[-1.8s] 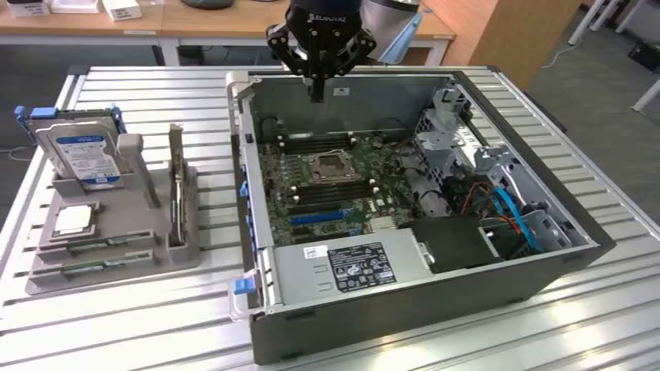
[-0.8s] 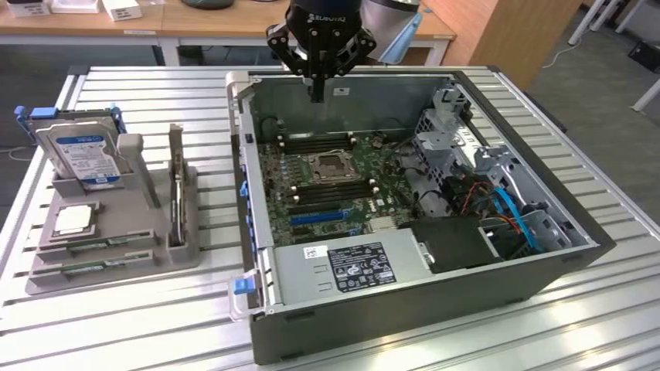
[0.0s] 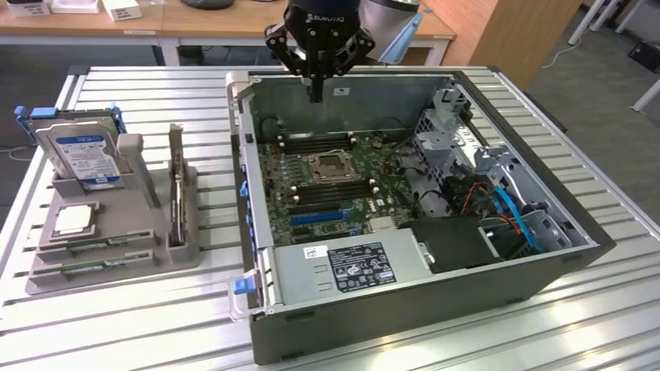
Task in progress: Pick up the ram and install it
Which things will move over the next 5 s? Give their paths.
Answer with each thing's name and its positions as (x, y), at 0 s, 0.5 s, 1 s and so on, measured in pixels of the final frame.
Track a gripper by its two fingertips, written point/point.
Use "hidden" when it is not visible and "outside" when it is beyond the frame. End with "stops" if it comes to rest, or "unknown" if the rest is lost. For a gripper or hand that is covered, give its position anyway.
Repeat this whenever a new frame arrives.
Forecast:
black two-finger gripper: (313, 101)/(320, 101) (295, 101)/(301, 101) (277, 102)/(283, 102) (261, 103)/(267, 103) (244, 104)/(250, 104) (225, 105)/(232, 105) (203, 106)/(210, 106) (183, 106)/(190, 106) (164, 107)/(172, 107) (148, 108)/(155, 108) (131, 109)/(139, 109)

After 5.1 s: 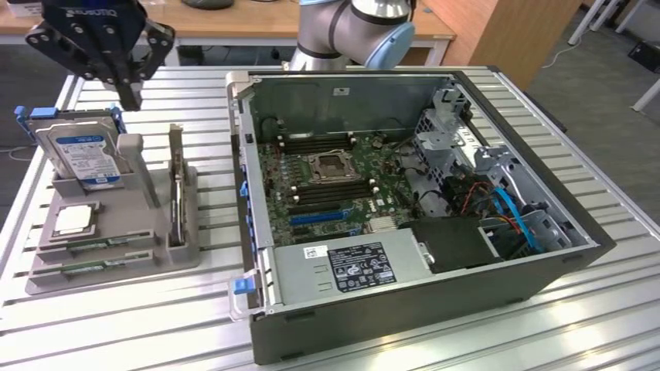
black two-finger gripper: (128, 109)/(136, 109) (117, 110)/(125, 110) (104, 111)/(112, 110) (102, 113)/(110, 112) (99, 115)/(107, 115) (95, 121)/(103, 121) (91, 126)/(100, 126) (89, 130)/(98, 130) stops

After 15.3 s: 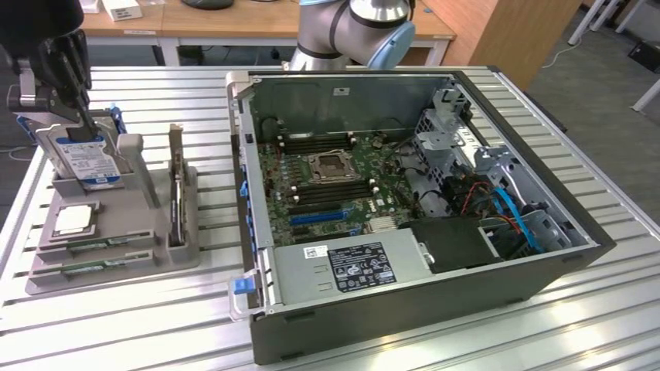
black two-finger gripper: (82, 139)/(86, 135) (81, 144)/(84, 140) (79, 147)/(82, 143) (74, 149)/(77, 144) (70, 152)/(73, 148) (74, 158)/(77, 153) (76, 163)/(79, 158) (78, 167)/(81, 163) (80, 172)/(84, 168) (79, 176)/(82, 172) (79, 184)/(82, 180)

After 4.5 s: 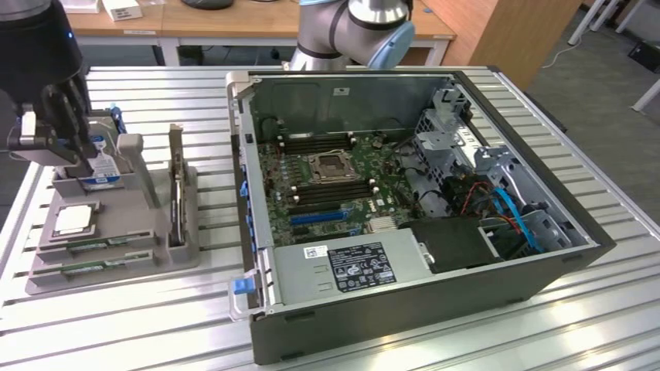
black two-finger gripper: (79, 176)/(82, 172) (79, 184)/(82, 180) (81, 191)/(84, 187) (84, 198)/(86, 194) (86, 204)/(88, 199) (88, 209)/(90, 205) (91, 215)/(93, 211) (93, 220)/(95, 216) (95, 223)/(97, 219) (94, 226)/(96, 222) (95, 231)/(97, 227)

